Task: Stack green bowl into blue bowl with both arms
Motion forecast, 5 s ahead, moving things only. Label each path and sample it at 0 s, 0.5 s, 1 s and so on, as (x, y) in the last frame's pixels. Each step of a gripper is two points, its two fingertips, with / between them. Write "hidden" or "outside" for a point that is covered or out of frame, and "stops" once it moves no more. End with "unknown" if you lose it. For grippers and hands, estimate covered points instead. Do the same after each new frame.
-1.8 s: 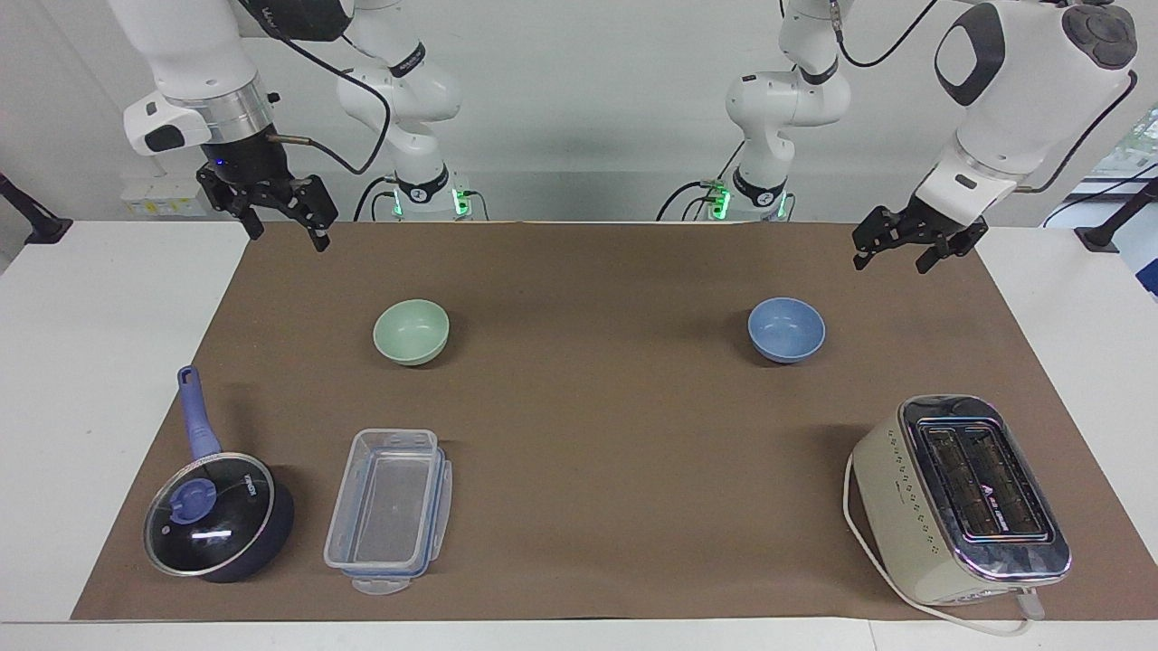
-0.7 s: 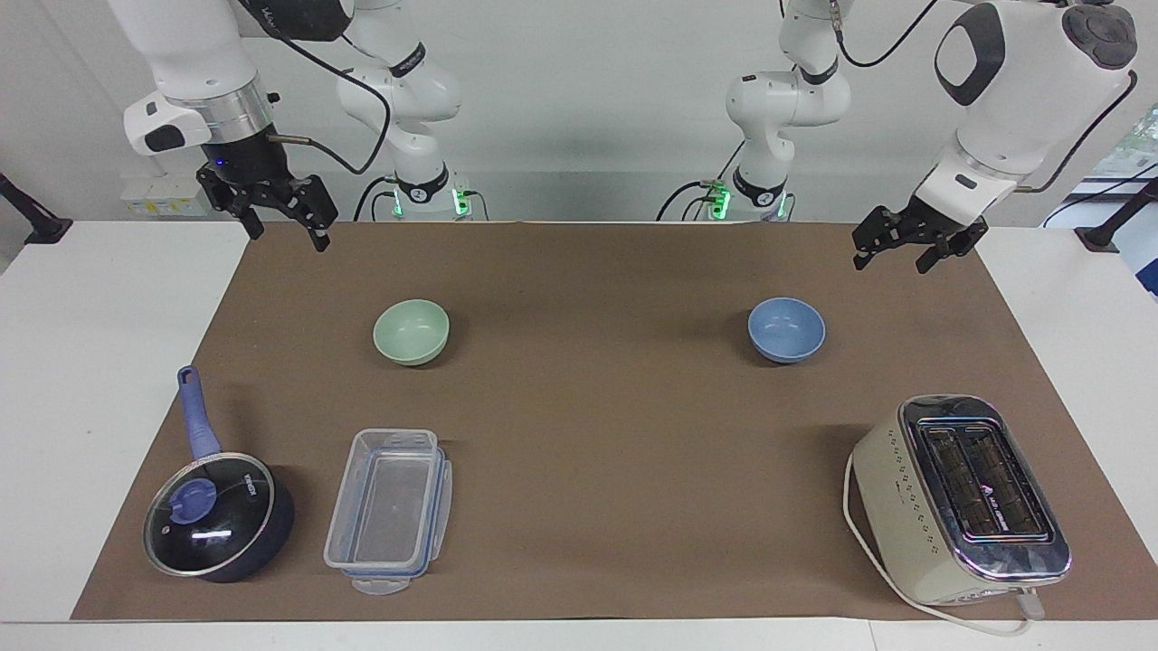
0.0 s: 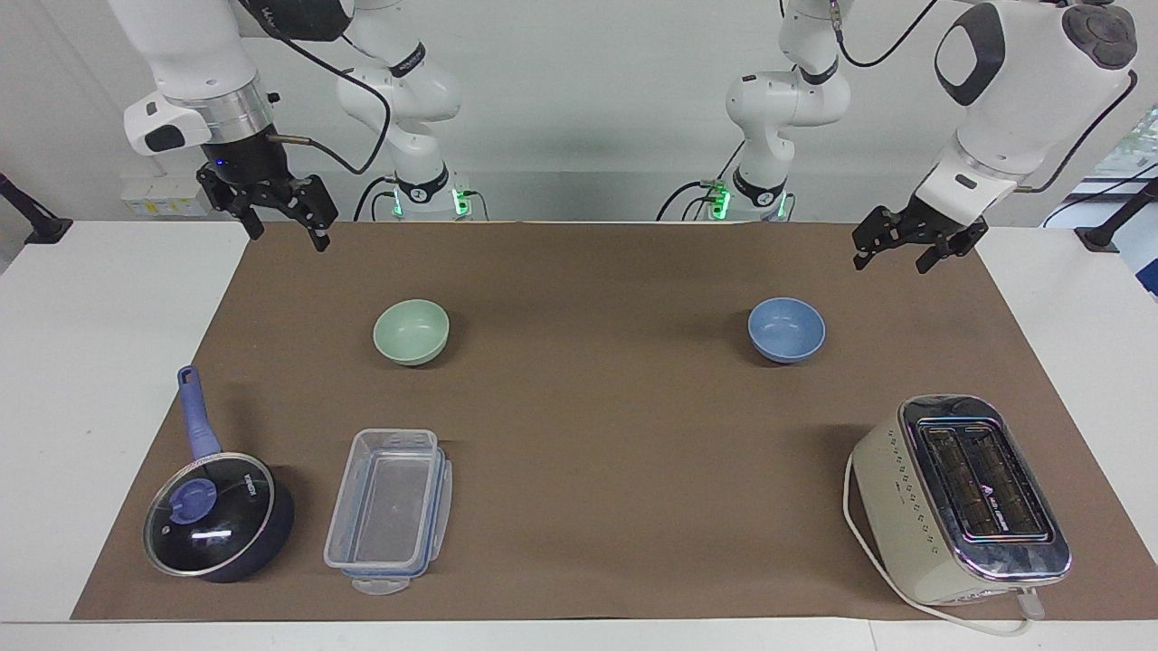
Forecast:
robot's left gripper: (859, 266)/(918, 268) (859, 266)/(918, 268) (859, 266)/(918, 268) (859, 266)/(918, 268) (858, 266)/(916, 268) (863, 269)/(922, 272) (868, 292)/(924, 297) (840, 324)/(892, 328) (818, 343)/(866, 345) (800, 357)/(846, 357) (800, 360)/(841, 358)

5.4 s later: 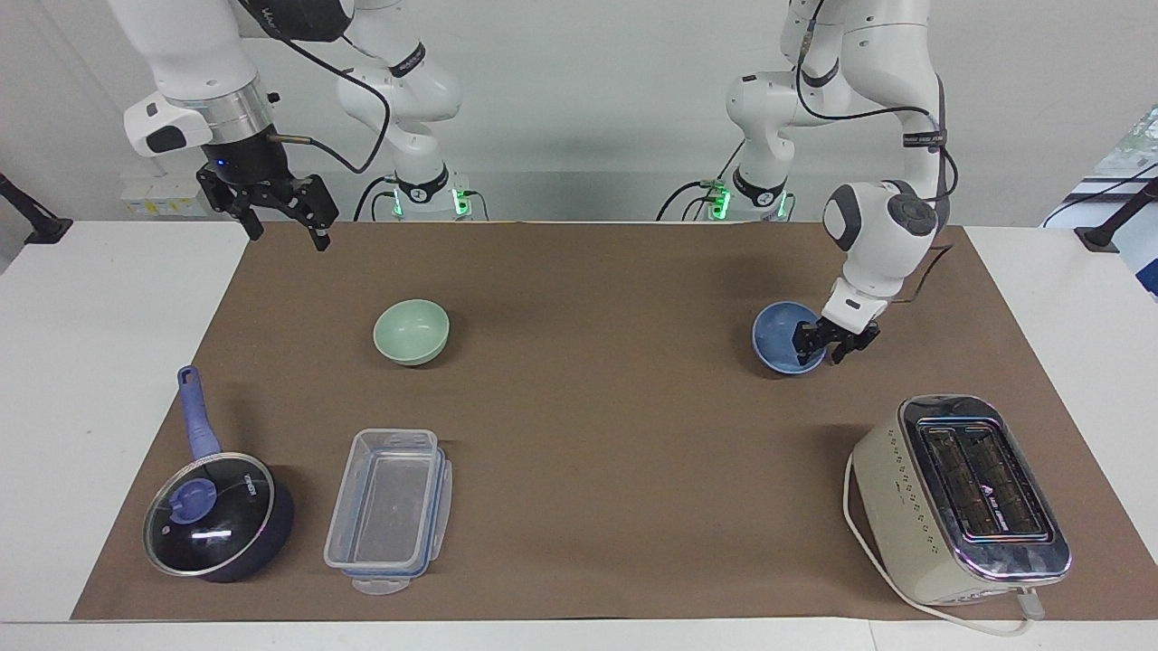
blue bowl: (791, 338) (788, 348) (789, 347) (776, 330) (719, 323) (659, 316) (629, 315) (612, 316) stops
robot's left gripper: (803, 361)/(834, 359) (812, 357)/(818, 357) (822, 346)/(825, 346) (803, 337)/(806, 337) (721, 330)/(724, 330) (669, 327)/(672, 327) (637, 329)/(640, 329) (637, 328)/(654, 329) (646, 322)/(693, 322) (703, 322)/(754, 322) (802, 309)/(858, 315)
robot's right gripper: (261, 236)/(323, 247) (260, 236)/(323, 247) (260, 236)/(323, 247) (260, 236)/(323, 247) (260, 236)/(323, 247) (260, 236)/(323, 247) (260, 236)/(323, 247) (260, 236)/(323, 247) (260, 236)/(323, 247) (261, 237)/(323, 247) (275, 261)/(335, 271)

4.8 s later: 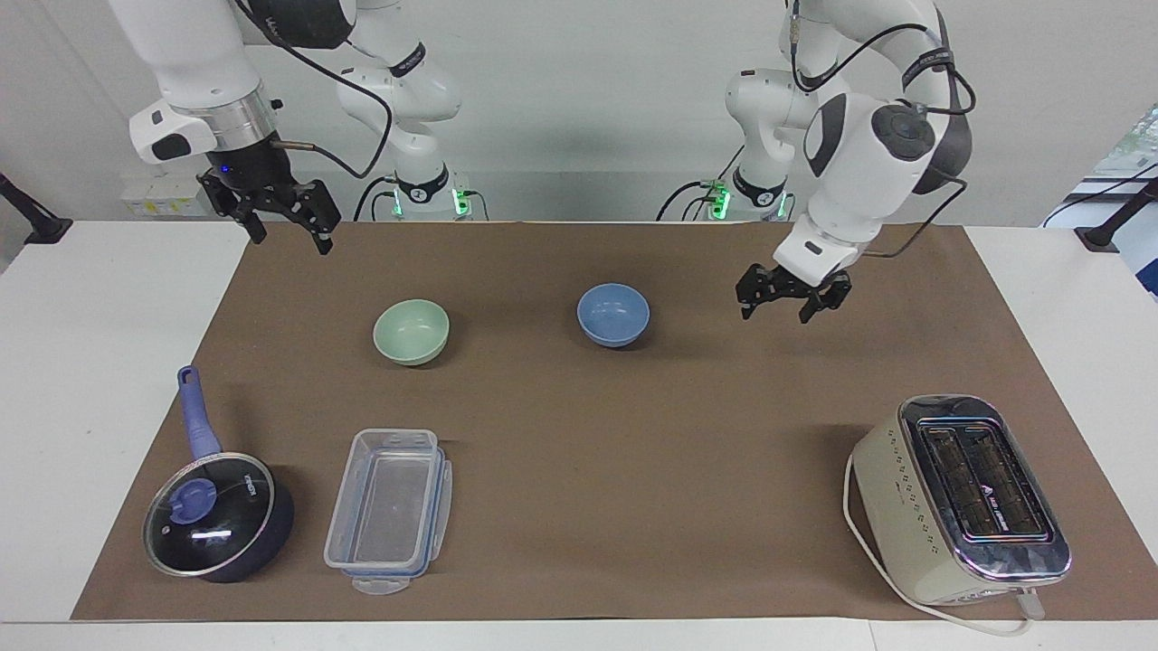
green bowl: (411, 333) (411, 333) (411, 333) (411, 333) (411, 333) (411, 333) (421, 321) (489, 312) (567, 290) (604, 286) (614, 295)
robot's left gripper: (748, 317)/(802, 320) (848, 291)/(909, 297) (865, 254)/(929, 258) stops
robot's right gripper: (265, 241)/(326, 252) (299, 297)/(354, 307) (340, 346)/(388, 354) (351, 351)/(399, 352) (353, 346)/(401, 343) (371, 339)/(393, 337) (384, 327)/(387, 327) (444, 316)/(447, 316) (528, 290)/(531, 290) (567, 280)/(570, 280) (578, 298)/(581, 298)

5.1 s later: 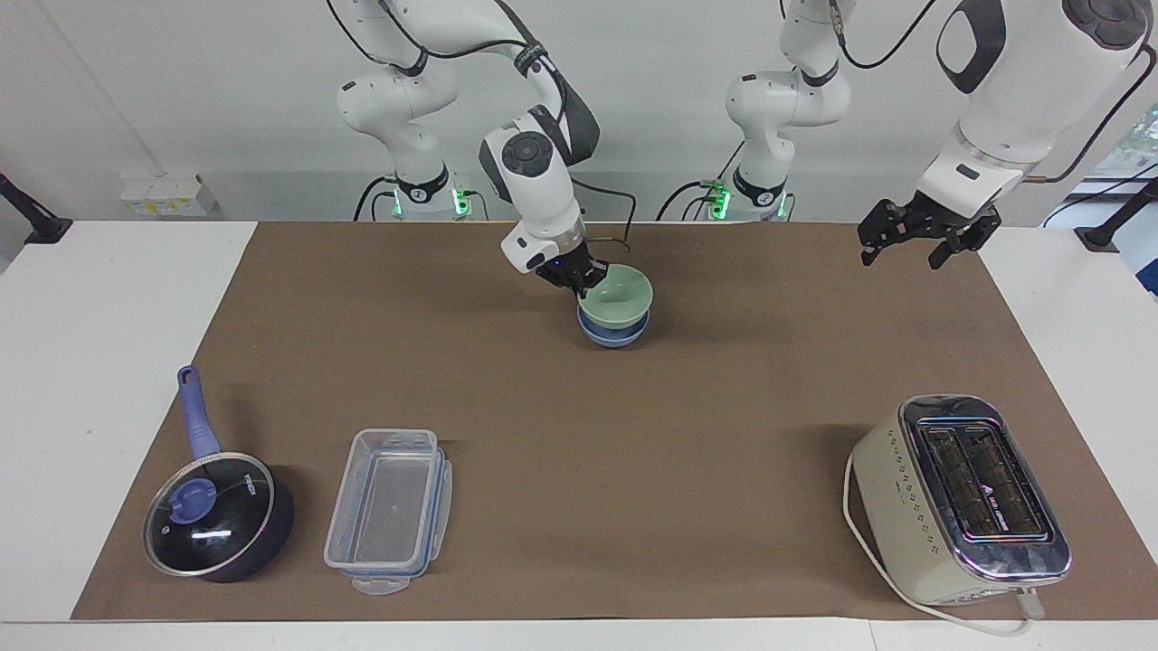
robot's right gripper: (578, 298)/(580, 298) (576, 298)/(580, 298) (564, 297)/(597, 298) (509, 287)/(557, 288) (393, 271)/(449, 274) (323, 253)/(386, 260) (280, 222)/(344, 232) (275, 225)/(340, 234) (270, 224)/(337, 230) (257, 224)/(325, 230) (257, 224)/(325, 230)

